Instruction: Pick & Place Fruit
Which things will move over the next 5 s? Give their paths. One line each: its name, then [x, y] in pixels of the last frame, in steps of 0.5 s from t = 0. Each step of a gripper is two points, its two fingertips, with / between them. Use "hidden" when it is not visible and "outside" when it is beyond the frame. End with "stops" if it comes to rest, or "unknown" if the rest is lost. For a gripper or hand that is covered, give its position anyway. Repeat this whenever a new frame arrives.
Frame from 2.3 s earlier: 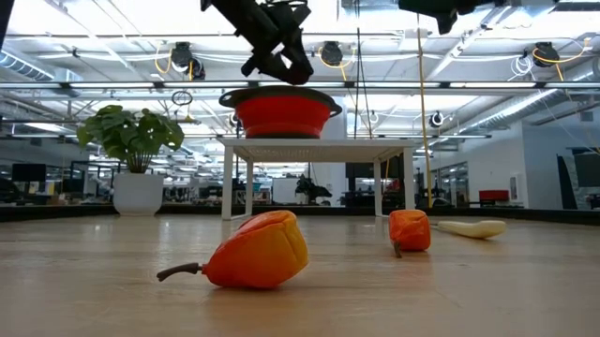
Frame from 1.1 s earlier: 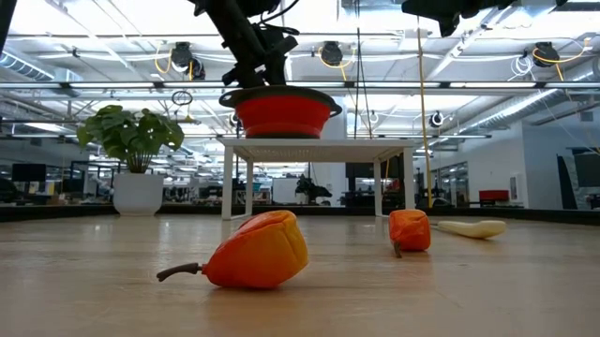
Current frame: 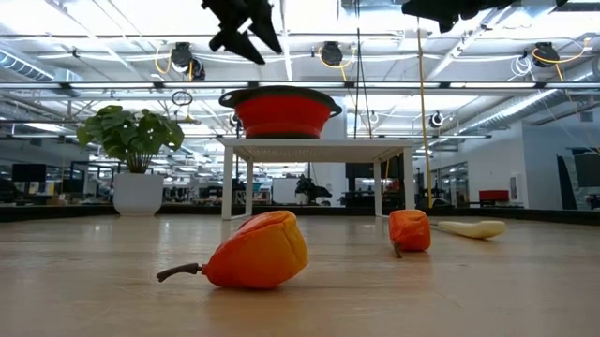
robot's left gripper: [265, 64]/[281, 53] [275, 41]/[285, 31] [294, 8]/[294, 7] outside outside outside outside [336, 18]/[336, 18] [327, 42]/[327, 42] [301, 92]/[301, 91] [285, 119]/[342, 72]
robot's right gripper: [404, 9]/[404, 9] [404, 12]/[404, 12] [421, 10]/[421, 10] [445, 26]/[445, 26] [464, 45]/[464, 45] [469, 54]/[469, 54] [475, 49]/[475, 49] stops

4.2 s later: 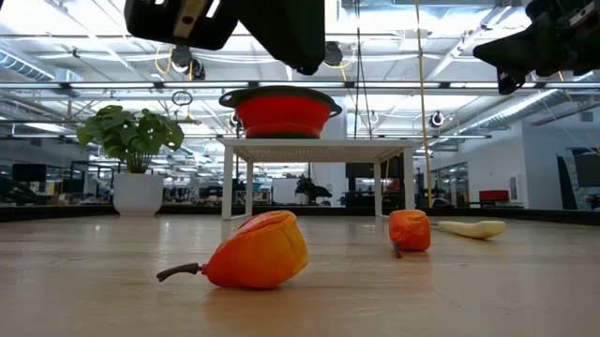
red-yellow pear: [253, 251] [253, 251] [253, 251] [253, 251] [253, 251] [253, 251] [284, 204] hidden hidden hidden hidden
robot's left gripper: [303, 76]/[303, 76] [305, 103]/[317, 93] [280, 136]/[348, 77] [268, 218]/[326, 215] [248, 266]/[283, 295] [260, 270]/[276, 282] [276, 256]/[291, 262] [371, 85]/[391, 68] outside outside outside

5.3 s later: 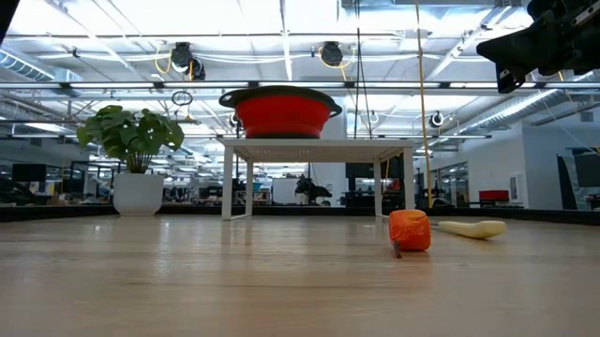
red-yellow pear: hidden hidden hidden [361, 3] [301, 36] [278, 70] [277, 81] hidden hidden hidden hidden
robot's left gripper: outside outside outside [372, 10]/outside [306, 42]/[313, 39] [279, 75]/[285, 74] [284, 84]/[289, 82] [280, 103]/[284, 102] [282, 107]/[286, 106] [276, 105]/[285, 104] [300, 7]/outside

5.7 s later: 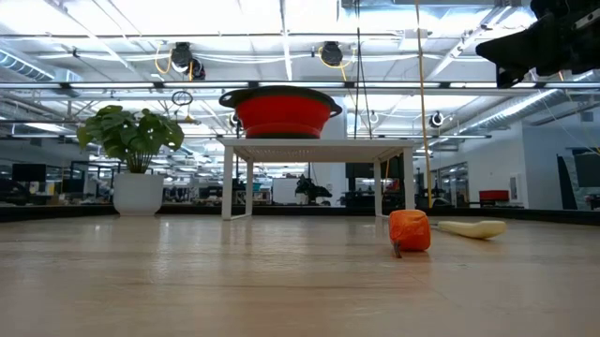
red-orange pear: [409, 231] [409, 231] [409, 231] [409, 231] [409, 231] [409, 231] [414, 232] [436, 234] [436, 234] [435, 234] [426, 231]
robot's left gripper: outside outside outside [441, 56]/[444, 52] [419, 128]/[446, 109] [391, 153]/[455, 118] [395, 197]/[456, 177] [396, 210]/[445, 202] [420, 229]/[475, 225] [409, 245]/[459, 249] [408, 245]/[446, 249]
robot's right gripper: [478, 52]/[478, 52] [478, 54]/[478, 54] [479, 60]/[479, 60] [481, 69]/[481, 69] [481, 73]/[481, 73] stops

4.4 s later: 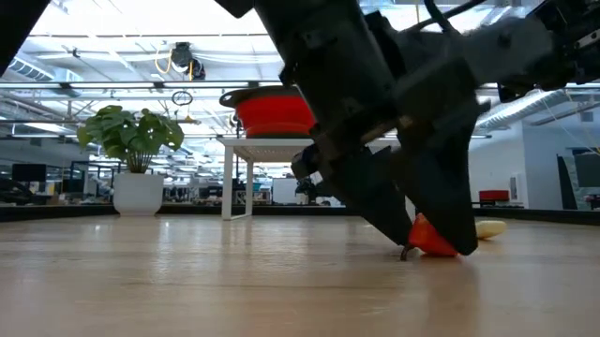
red-orange pear: [436, 234] [430, 234] [404, 209] [355, 115] [363, 23] hidden hidden hidden hidden hidden hidden
robot's left gripper: [411, 242]/[461, 245] [406, 245]/[450, 250] [402, 225]/[422, 225] [353, 134]/[366, 129] [361, 41]/[372, 30] outside outside outside outside outside outside

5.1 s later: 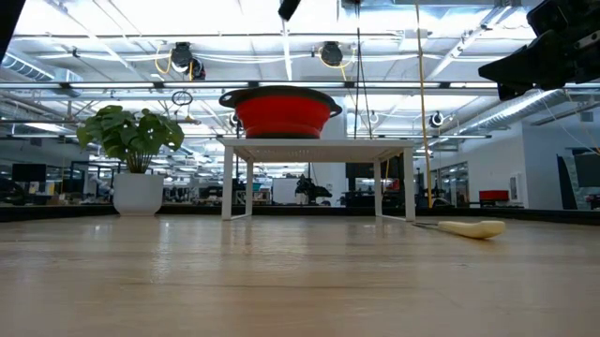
robot's left gripper: outside [330, 46]/[338, 40] [299, 77]/[305, 76] [294, 86]/[297, 86] [294, 105]/[297, 105] [296, 116]/[297, 118] [298, 116]/[300, 118] [293, 93]/[297, 97] [296, 56]/[301, 53] [308, 39]/[309, 38] [305, 46]/[305, 46]
robot's right gripper: [481, 73]/[481, 73] [481, 74]/[481, 74] [481, 74]/[481, 74] [481, 74]/[481, 74] [476, 78]/[476, 78] [474, 79]/[474, 79] [474, 79]/[474, 79] [474, 79]/[474, 79] [474, 78]/[474, 78] [479, 73]/[479, 73] [490, 63]/[490, 63]

